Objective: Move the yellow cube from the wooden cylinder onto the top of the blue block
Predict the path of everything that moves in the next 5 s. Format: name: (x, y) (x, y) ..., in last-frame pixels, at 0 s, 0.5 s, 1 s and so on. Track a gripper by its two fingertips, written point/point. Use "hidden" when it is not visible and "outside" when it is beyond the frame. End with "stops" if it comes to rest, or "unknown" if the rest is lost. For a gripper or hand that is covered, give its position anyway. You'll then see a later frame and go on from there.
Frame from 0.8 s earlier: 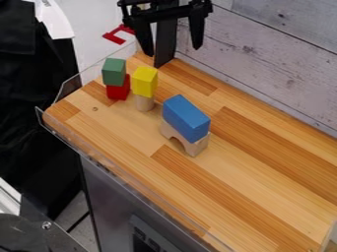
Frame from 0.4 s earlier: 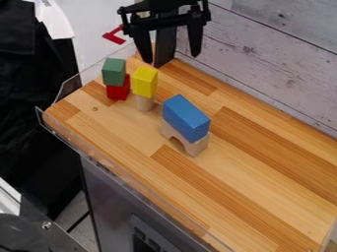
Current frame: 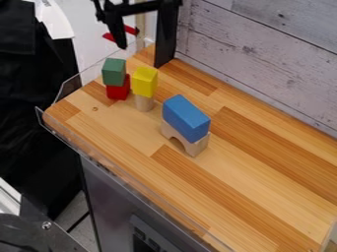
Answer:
yellow cube: (145, 82) (145, 82) (145, 82) (145, 82) (145, 82) (145, 82) (145, 82) (145, 82) (146, 82) (156, 85) (166, 88)
black robot gripper: (123, 48)/(169, 43) (110, 37)/(154, 42) (117, 44)/(159, 51) (129, 55)/(171, 62) (129, 66)/(170, 72) (126, 71)/(166, 77) (124, 75)/(164, 81) (128, 82)/(161, 87) (132, 85)/(158, 88) (140, 88)/(168, 92) (148, 90)/(177, 96)

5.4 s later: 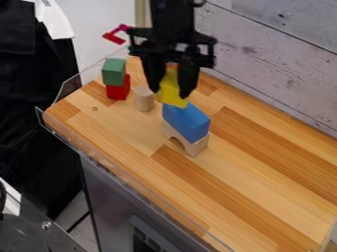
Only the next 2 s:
yellow cube: (174, 90) (191, 94) (192, 99) (188, 104) (182, 102)
black robot gripper: (155, 92)/(184, 98) (171, 96)/(199, 104) (173, 100)/(200, 108) (167, 105)/(198, 113) (155, 102)/(197, 112)

